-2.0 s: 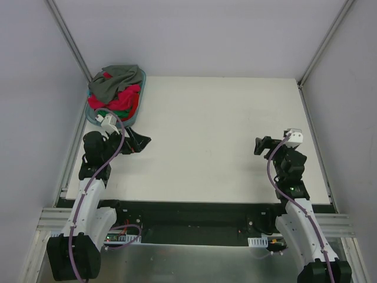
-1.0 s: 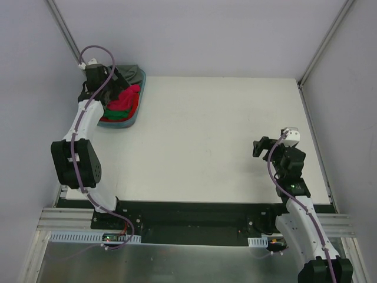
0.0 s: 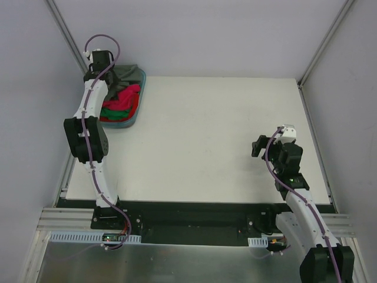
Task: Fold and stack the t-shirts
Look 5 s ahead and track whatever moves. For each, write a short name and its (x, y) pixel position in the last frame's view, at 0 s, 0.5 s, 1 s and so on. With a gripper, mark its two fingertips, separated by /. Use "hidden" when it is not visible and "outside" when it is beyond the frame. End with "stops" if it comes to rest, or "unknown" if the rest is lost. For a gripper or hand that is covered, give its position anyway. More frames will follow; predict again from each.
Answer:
dark grey t-shirt: (115, 81) (118, 67) (205, 111) (204, 129) (203, 147) (203, 149) (203, 148) (200, 143) (185, 117) (197, 90) (214, 87)
robot's left gripper: (114, 83)/(114, 83) (127, 42)/(128, 42) (198, 56)/(198, 56) (185, 118)/(186, 118) (153, 155)/(154, 155) (155, 152)/(156, 152) (155, 152)/(156, 151) (154, 140)/(154, 140) (135, 88)/(136, 88) (163, 49)/(164, 49) (169, 65)/(171, 65)
robot's right gripper: (253, 143)/(272, 144) (254, 141)/(274, 142) (259, 138)/(279, 140) (268, 139)/(288, 145) (242, 139)/(260, 140) (221, 125)/(236, 128) (223, 130)/(228, 131) (234, 115)/(234, 115) (273, 109)/(273, 109) (273, 75)/(273, 75) (285, 102)/(285, 102)

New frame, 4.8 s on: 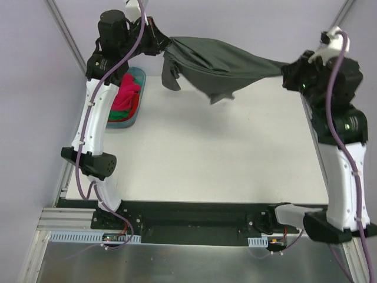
dark grey t-shirt: (215, 65) (212, 130) (216, 137) (216, 137) (216, 137) (214, 137) (213, 139) (213, 139) (212, 139) (208, 135) (202, 138)
robot's left gripper: (171, 40)/(172, 40) (153, 139)/(171, 138) (159, 144)/(177, 141) (166, 154)/(180, 154) (167, 153)/(177, 153) (150, 165)/(154, 166) (141, 176)/(153, 175) (173, 152)/(192, 150) (174, 138)/(190, 133) (175, 122)/(191, 117) (165, 109)/(181, 105)
robot's right gripper: (285, 67)/(285, 67) (249, 174)/(256, 176) (240, 160)/(258, 167) (226, 161)/(243, 166) (226, 163)/(243, 168) (228, 162)/(245, 167) (229, 168)/(247, 172) (230, 179)/(247, 182) (222, 193)/(240, 194) (199, 204)/(216, 201) (178, 191)/(195, 184)

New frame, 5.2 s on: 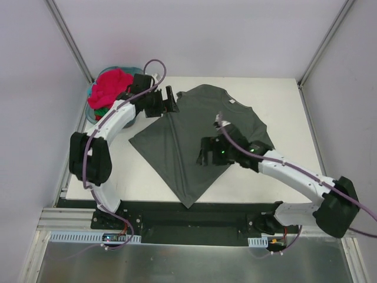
dark grey t-shirt: (200, 139) (200, 139) (206, 133) (221, 138) (221, 140) (221, 140) (221, 139) (218, 136) stops
robot's left gripper: (162, 115)/(179, 111) (160, 147)/(177, 142) (163, 132)/(180, 126) (176, 110)/(192, 105) (158, 128)/(176, 123) (148, 174)/(160, 168) (160, 168)/(160, 167) (153, 159)/(154, 158) stops
robot's right gripper: (198, 162)/(216, 160) (230, 118)/(246, 124) (242, 119)/(257, 128) (257, 147)/(270, 160) (261, 148)/(277, 160) (264, 168)/(279, 182) (260, 175)/(275, 189) (236, 182)/(256, 187) (244, 192)/(255, 195) (248, 195)/(255, 197) (251, 196)/(251, 196)

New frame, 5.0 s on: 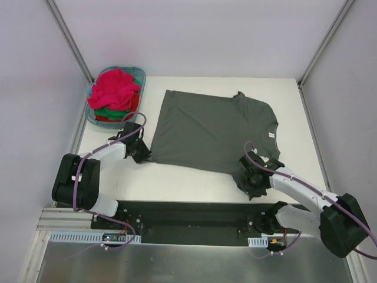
dark grey t-shirt: (218, 136) (212, 146) (210, 146) (209, 140) (210, 137) stops
robot's left gripper: (152, 160)/(152, 159) (145, 173)/(145, 173) (145, 167)/(146, 167) (149, 152)/(150, 151) (152, 141)/(152, 140) (142, 139)/(158, 128) (154, 138)/(171, 128) (154, 152)/(172, 144) (153, 152)/(170, 145) stops
robot's right gripper: (251, 196)/(251, 196) (249, 203)/(249, 203) (253, 192)/(253, 192) (254, 164)/(254, 164) (254, 146)/(254, 146) (245, 124)/(258, 123) (243, 148)/(262, 150) (247, 154)/(262, 156) (255, 155)/(258, 155) (257, 155)/(262, 155) (255, 156)/(255, 156)

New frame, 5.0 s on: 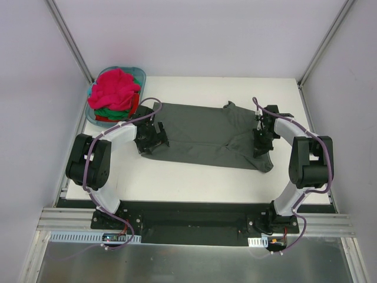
robot's right gripper: (255, 156)/(255, 156) (255, 153)/(263, 154) (256, 160)/(260, 161) (257, 161)/(260, 161) (255, 161)/(260, 162) (256, 159)/(260, 160) (261, 159)/(261, 159) (267, 152)/(267, 152) (259, 149)/(272, 149) (243, 147)/(262, 151) (245, 160)/(262, 167)

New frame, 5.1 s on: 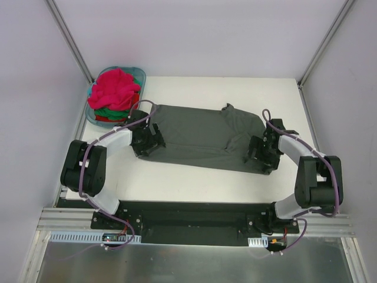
dark grey t-shirt: (206, 139) (203, 155) (203, 155) (203, 155) (203, 155) (203, 155) (203, 155) (203, 156) (203, 156) (204, 158) (206, 160)
robot's left gripper: (147, 156)/(164, 148) (144, 175)/(162, 167) (141, 125)/(159, 116) (140, 116)/(156, 112) (144, 123)/(155, 121) (147, 123)/(149, 122) (147, 126)/(147, 126) (148, 127)/(148, 127) (149, 127)/(149, 127) (148, 131)/(148, 131) (146, 140)/(147, 140)
robot's right gripper: (246, 162)/(263, 169) (251, 174)/(269, 182) (242, 121)/(261, 124) (220, 107)/(238, 106) (218, 116)/(232, 114) (227, 116)/(232, 116) (238, 119)/(238, 119) (226, 115)/(235, 114) (221, 119)/(228, 119) (235, 123)/(235, 123) (238, 145)/(239, 145)

